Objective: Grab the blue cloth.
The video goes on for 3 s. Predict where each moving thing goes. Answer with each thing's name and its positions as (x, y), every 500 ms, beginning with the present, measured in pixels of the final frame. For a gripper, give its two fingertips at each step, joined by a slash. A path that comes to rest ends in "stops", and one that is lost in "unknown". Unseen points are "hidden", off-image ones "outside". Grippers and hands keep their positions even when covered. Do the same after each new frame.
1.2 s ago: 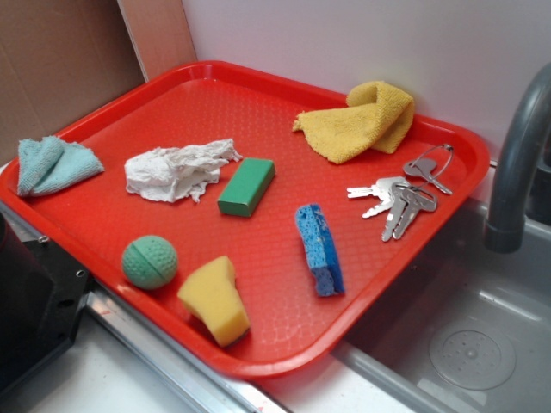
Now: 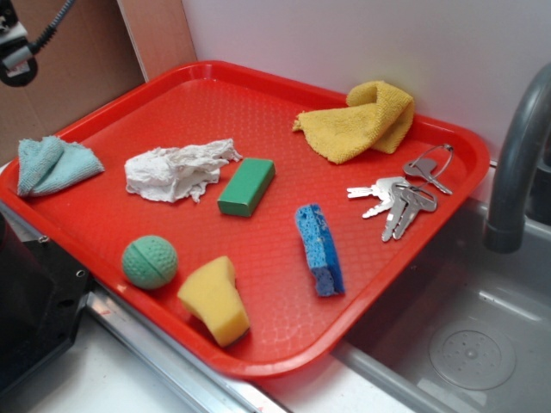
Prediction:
light blue cloth: (55, 165) (55, 165) (55, 165) (50, 134) (45, 103) (41, 72) hidden
robot's right gripper: outside/(28, 67) outside/(28, 111) (8, 127)/(42, 152) (42, 163)/(74, 188) (53, 170)/(71, 185) (40, 100)/(50, 108) outside

